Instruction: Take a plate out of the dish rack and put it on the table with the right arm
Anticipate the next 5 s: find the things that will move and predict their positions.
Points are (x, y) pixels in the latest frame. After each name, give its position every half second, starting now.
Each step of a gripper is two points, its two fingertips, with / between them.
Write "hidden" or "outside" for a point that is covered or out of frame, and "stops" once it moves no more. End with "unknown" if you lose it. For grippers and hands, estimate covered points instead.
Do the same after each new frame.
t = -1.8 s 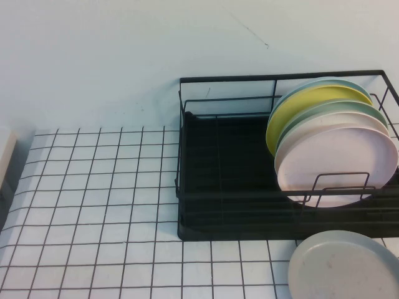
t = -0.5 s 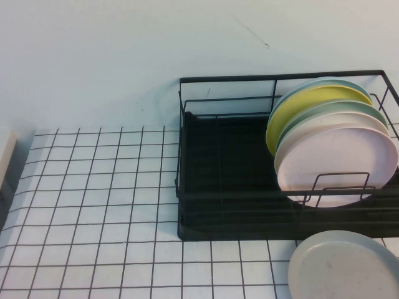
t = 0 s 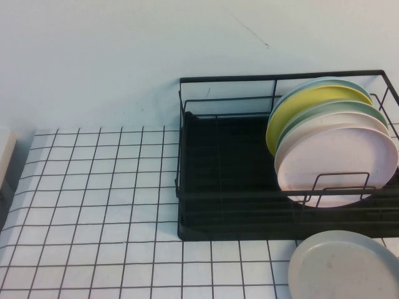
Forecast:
pink plate: (337, 166) (337, 166) (337, 166) (337, 166) (337, 166) (337, 166) (337, 166) (335, 166) (339, 132) (352, 156) (370, 250)
robot gripper: outside outside outside outside outside (381, 165)/(396, 151) (373, 158)/(390, 144) (373, 149)/(384, 141) outside outside outside

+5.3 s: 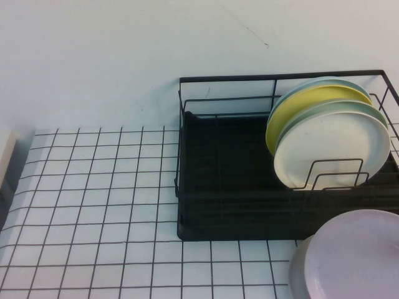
pink plate: (375, 263) (349, 273) stops

